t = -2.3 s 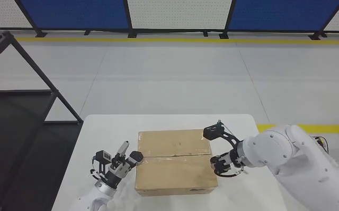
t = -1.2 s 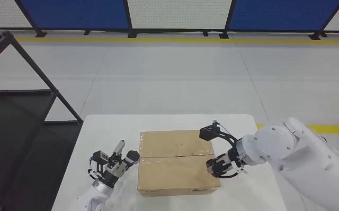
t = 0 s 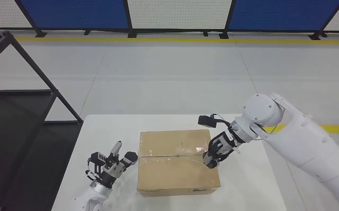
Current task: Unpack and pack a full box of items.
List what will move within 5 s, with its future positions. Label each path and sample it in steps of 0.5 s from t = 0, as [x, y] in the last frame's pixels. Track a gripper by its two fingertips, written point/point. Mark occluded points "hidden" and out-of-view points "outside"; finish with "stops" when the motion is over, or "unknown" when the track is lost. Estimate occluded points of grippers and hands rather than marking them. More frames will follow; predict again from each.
robot's left gripper: [135, 155]/[118, 141] [135, 155]/[119, 142] [132, 153]/[113, 141] [133, 154]/[115, 141] [134, 154]/[116, 142] [141, 151]/[122, 139] [150, 150]/[140, 138] stops
robot's right gripper: [203, 163]/[203, 163] [209, 159]/[210, 160] [210, 159]/[210, 159] [206, 157]/[207, 157] [208, 161]/[208, 161] [210, 165]/[210, 165] [207, 166]/[207, 166] [198, 157]/[198, 158] [200, 154]/[201, 155] [205, 157]/[205, 157] [204, 159]/[204, 159]

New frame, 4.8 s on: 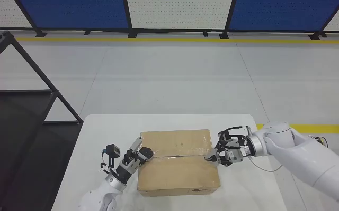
robot's right gripper: [203, 158]/[203, 158] [206, 156]/[206, 156] [205, 158]/[205, 158] [205, 157]/[206, 159] [203, 149]/[209, 167] [216, 141]/[231, 169] [219, 135]/[233, 165] [214, 143]/[230, 163] [220, 140]/[233, 154] [226, 142]/[223, 150] [220, 140]/[220, 150]

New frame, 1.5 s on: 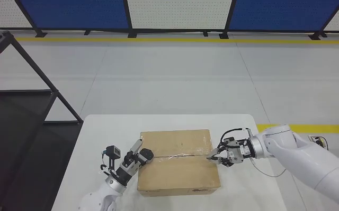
robot's right gripper: [205, 157]/[206, 159] [203, 149]/[209, 167] [216, 141]/[231, 169] [219, 135]/[233, 165] [214, 143]/[230, 163] [220, 140]/[233, 154] [226, 142]/[223, 150] [220, 140]/[220, 150] [218, 139]/[217, 146] [213, 142]/[213, 144] [215, 144]/[215, 144]

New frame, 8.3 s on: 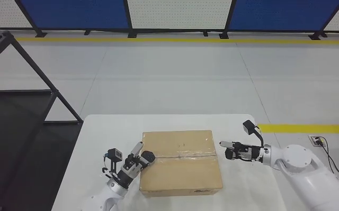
robot's left gripper: [151, 155]/[140, 143] [147, 152]/[132, 142] [130, 150]/[107, 142] [112, 156]/[82, 152] [116, 157]/[87, 153] [116, 159]/[87, 154] [120, 162]/[95, 157] [117, 159]/[88, 155] [118, 160]/[90, 156] [112, 158]/[81, 156] [100, 158]/[65, 157]
robot's right gripper: [220, 142]/[226, 152] [236, 135]/[233, 141] [235, 139]/[230, 146] [223, 143]/[221, 149] [220, 145]/[219, 153] [223, 131]/[223, 138] [218, 124]/[221, 130] [195, 139]/[199, 147] [174, 143]/[182, 154] [162, 144]/[171, 155] [159, 141]/[169, 154]

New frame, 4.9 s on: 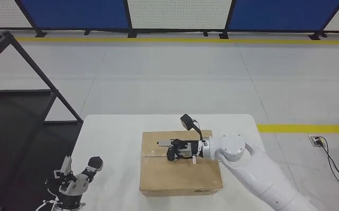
robot's left gripper: [100, 158]/[65, 158] [106, 156]/[73, 154] [108, 156]/[76, 154] [110, 156]/[79, 154] [111, 155]/[80, 153] [110, 154]/[78, 152] [100, 159]/[64, 159] [92, 164]/[53, 166] [89, 163]/[49, 166] [92, 164]/[53, 166] [97, 161]/[60, 162]
robot's right gripper: [158, 141]/[168, 154] [173, 139]/[178, 153] [186, 139]/[189, 152] [196, 140]/[197, 154] [213, 138]/[210, 153] [220, 138]/[215, 152] [164, 146]/[172, 157] [147, 149]/[160, 161] [132, 145]/[146, 160] [132, 141]/[146, 158] [147, 139]/[158, 155]

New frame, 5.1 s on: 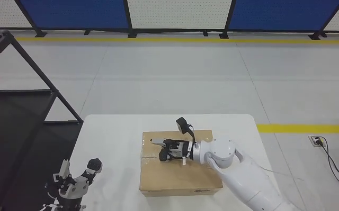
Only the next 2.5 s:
robot's left gripper: [99, 160]/[63, 161] [105, 158]/[71, 158] [112, 159]/[80, 158] [116, 160]/[87, 159] [105, 152]/[64, 159] [105, 152]/[64, 159]
robot's right gripper: [151, 138]/[161, 155] [173, 138]/[180, 156] [204, 138]/[204, 156] [232, 139]/[223, 157] [256, 130]/[235, 144] [256, 130]/[235, 144]

